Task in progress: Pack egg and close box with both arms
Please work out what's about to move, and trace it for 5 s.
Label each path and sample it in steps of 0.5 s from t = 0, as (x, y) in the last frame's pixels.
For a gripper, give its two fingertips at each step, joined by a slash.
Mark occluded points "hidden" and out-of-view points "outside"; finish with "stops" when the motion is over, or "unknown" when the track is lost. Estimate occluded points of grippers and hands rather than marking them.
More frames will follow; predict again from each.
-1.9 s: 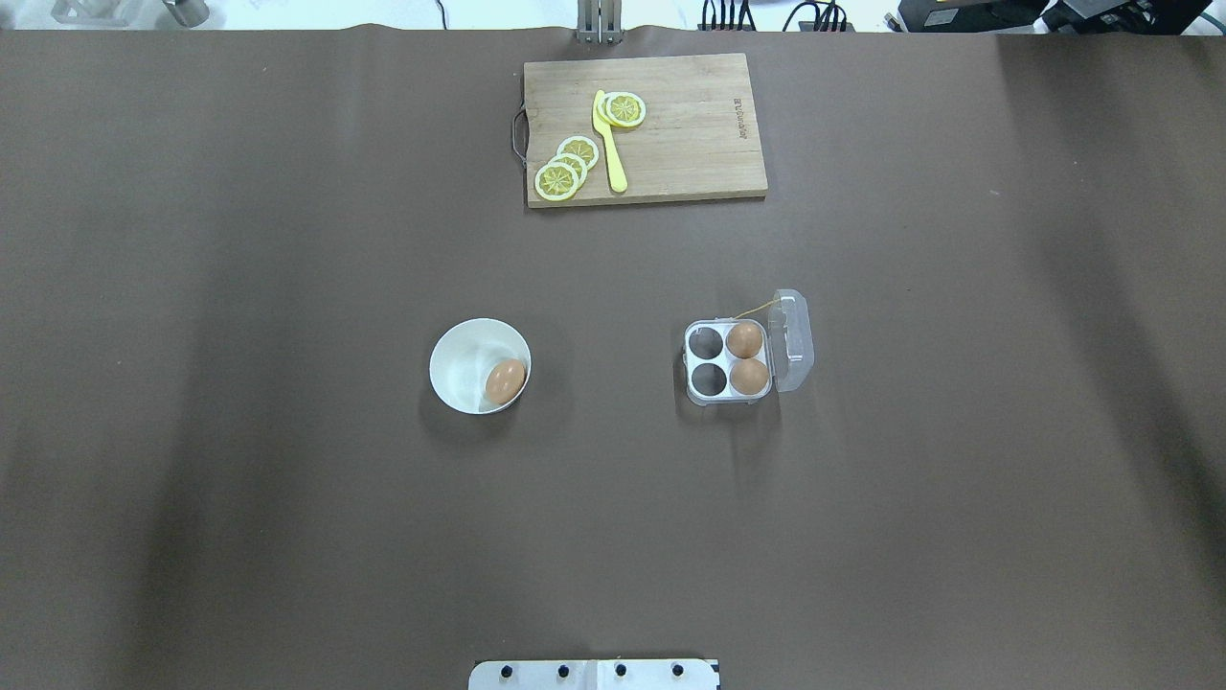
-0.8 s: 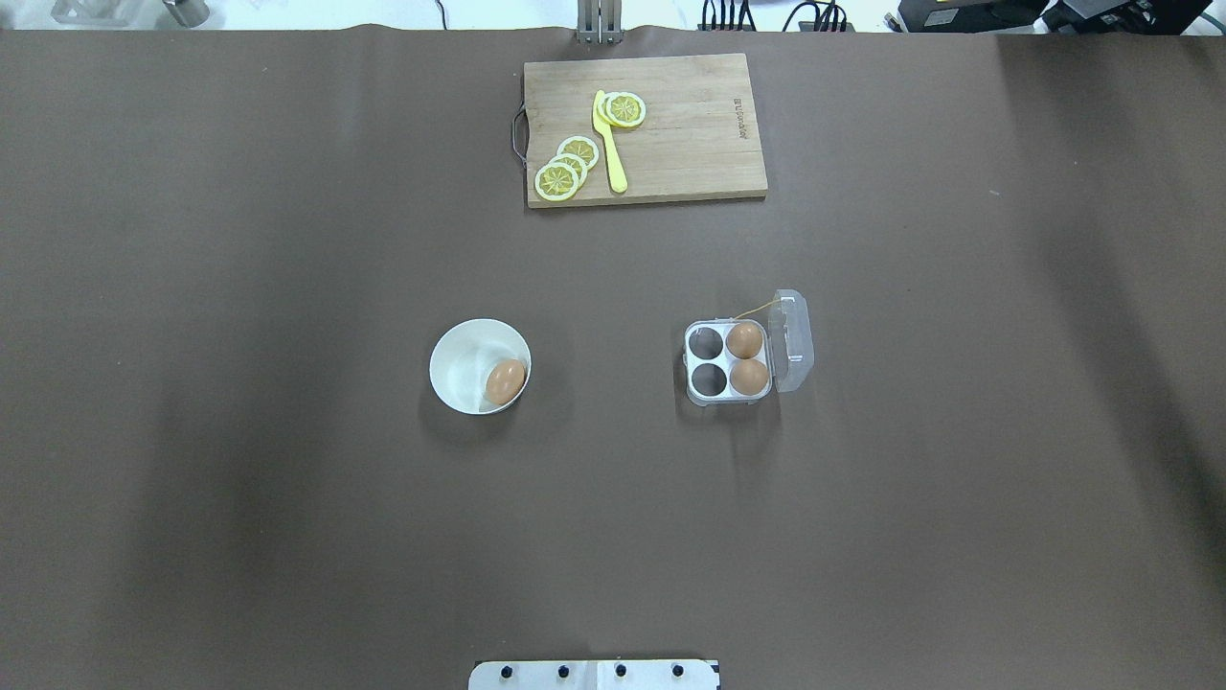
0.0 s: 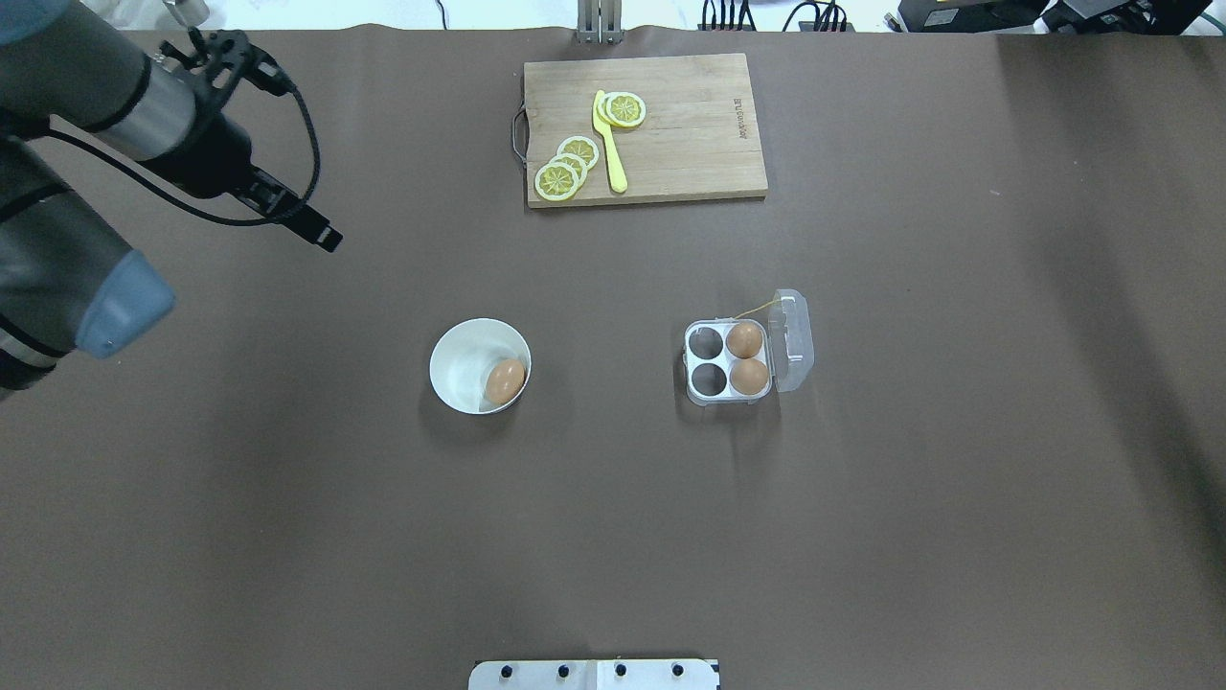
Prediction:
robot's left gripper: (282, 209)/(330, 242) (409, 275)/(455, 310) (466, 312)/(509, 344) (474, 321)/(514, 350) (472, 326)/(511, 355) (475, 340)/(514, 370) (474, 346)/(511, 376) (473, 347)/(510, 376) (475, 353)/(512, 382) (481, 358)/(515, 386) (490, 363)/(514, 382)

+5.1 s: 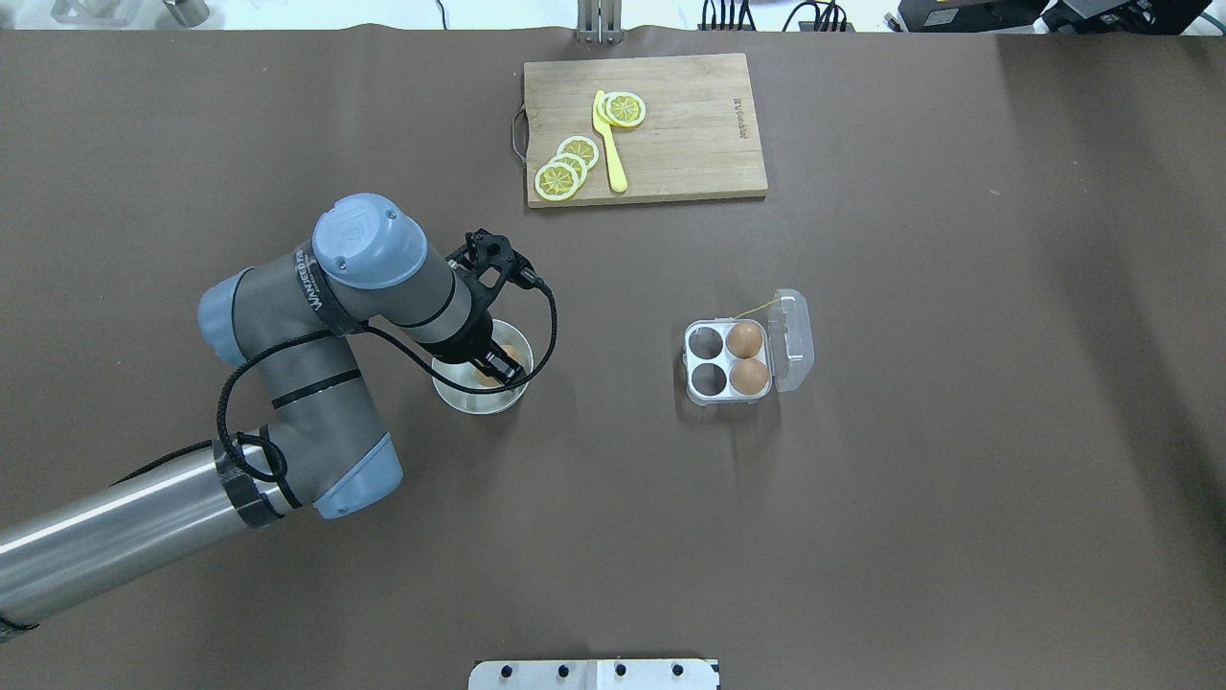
brown egg: (492, 360) (488, 353) (504, 318) (609, 257) (656, 250) (688, 287) (701, 321) (706, 333) stops
robot's left gripper: (492, 363)/(515, 382) (479, 354)/(505, 374) (523, 302)/(551, 323) (608, 250)/(639, 270) (659, 237)/(690, 255) (680, 284)/(709, 303) (696, 324)/(725, 345) (702, 324)/(730, 346) (699, 328)/(727, 349) (695, 313)/(747, 352) (670, 275)/(729, 315)

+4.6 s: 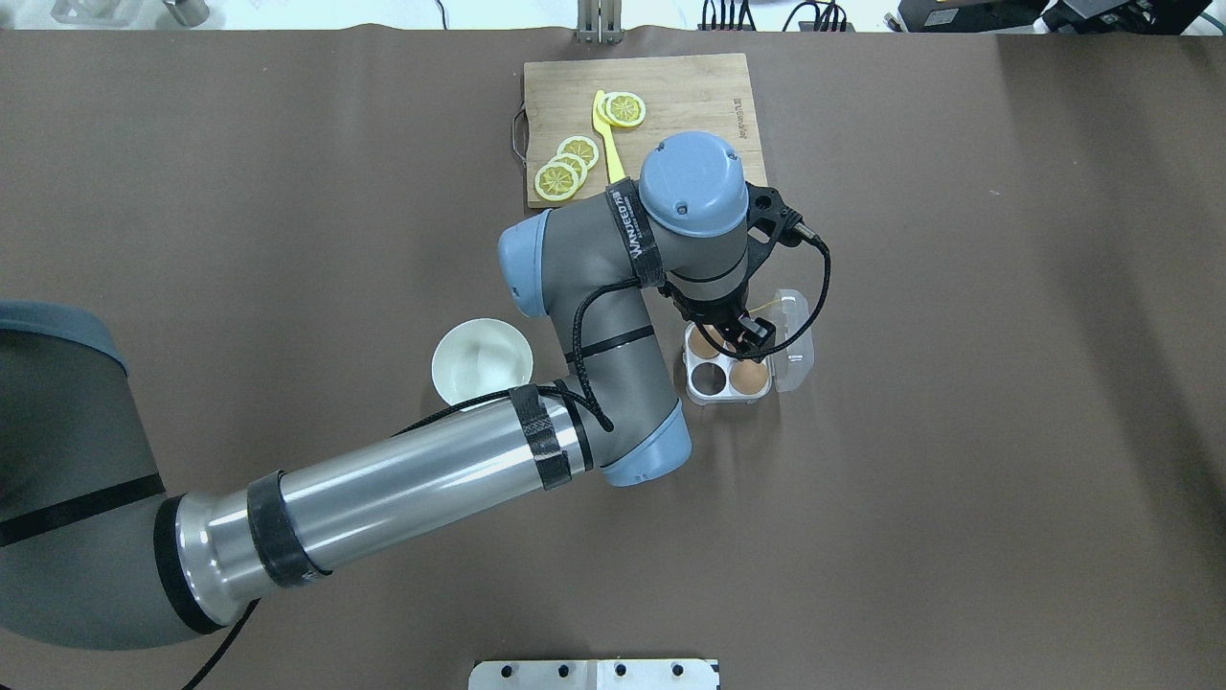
robot's left gripper: (694, 310)/(750, 351) (653, 261)/(713, 299) (488, 177)/(548, 203) (281, 119)/(341, 131) (42, 106)/(106, 113) outside outside outside outside stops
robot's right gripper: outside outside outside outside outside outside (1145, 256)/(1200, 241) (975, 266)/(1009, 262) (917, 301)/(930, 299) (862, 299)/(863, 299) (834, 308)/(834, 308)

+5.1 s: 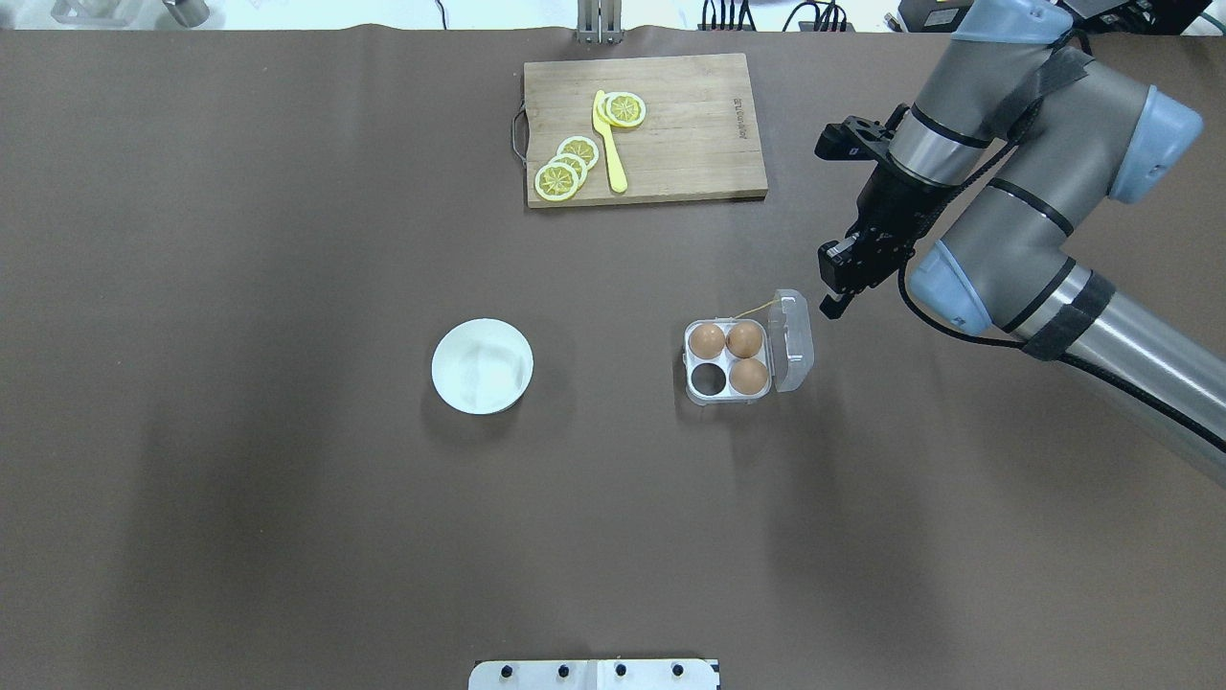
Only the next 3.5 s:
robot's right gripper: (832, 310)/(832, 310) (790, 307)/(790, 307) (749, 299)/(750, 299) (751, 255)/(783, 255) (906, 173)/(967, 178) (1114, 153)/(1185, 142) outside outside

